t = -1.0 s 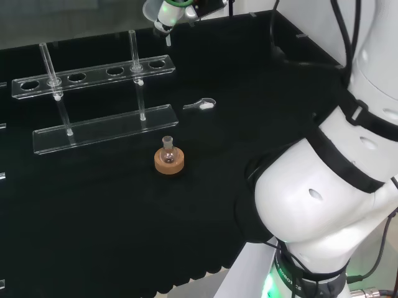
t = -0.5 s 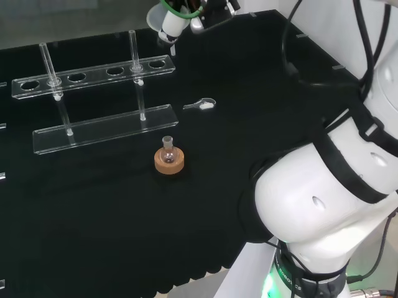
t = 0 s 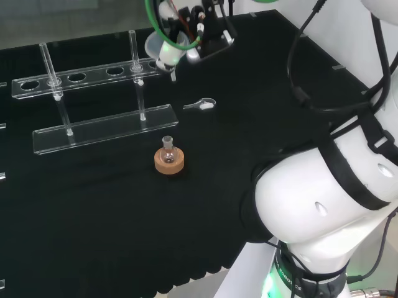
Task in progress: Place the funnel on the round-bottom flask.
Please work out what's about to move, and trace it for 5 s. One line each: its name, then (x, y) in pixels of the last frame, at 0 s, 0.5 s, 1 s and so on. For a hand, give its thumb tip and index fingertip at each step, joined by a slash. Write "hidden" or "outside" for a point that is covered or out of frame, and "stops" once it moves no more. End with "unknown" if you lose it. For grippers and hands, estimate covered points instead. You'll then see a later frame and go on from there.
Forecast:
translucent plastic funnel: (162, 52) (163, 76) (164, 96) (164, 107) (162, 110) (158, 113) (158, 115) (161, 115) (161, 119) (161, 122) (160, 123)
five-fingered robot hand: (161, 71)/(170, 51) (161, 96)/(170, 75) (162, 115)/(172, 95) (163, 125)/(172, 106) (161, 128)/(170, 109) (157, 131)/(165, 112) (157, 132)/(165, 113) (159, 133)/(168, 114) (158, 137)/(169, 118) (158, 139)/(169, 121) (157, 140)/(167, 122)

